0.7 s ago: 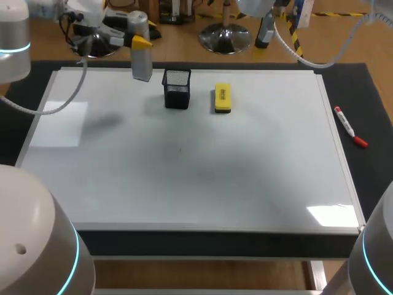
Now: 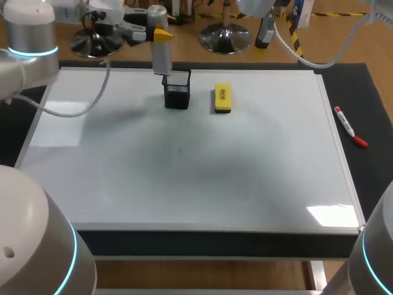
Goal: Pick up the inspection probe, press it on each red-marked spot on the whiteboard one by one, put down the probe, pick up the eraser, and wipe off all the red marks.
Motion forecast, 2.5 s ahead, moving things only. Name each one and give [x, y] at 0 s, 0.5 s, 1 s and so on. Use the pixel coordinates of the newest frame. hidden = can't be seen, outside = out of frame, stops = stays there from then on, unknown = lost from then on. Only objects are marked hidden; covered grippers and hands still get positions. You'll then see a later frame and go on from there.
silver cylindrical inspection probe: [160, 41] [166, 45] [172, 50] [175, 55] [176, 64] [175, 70]
robot's left gripper: [169, 26] [178, 30] [182, 35] [184, 40] [185, 50] [184, 57]

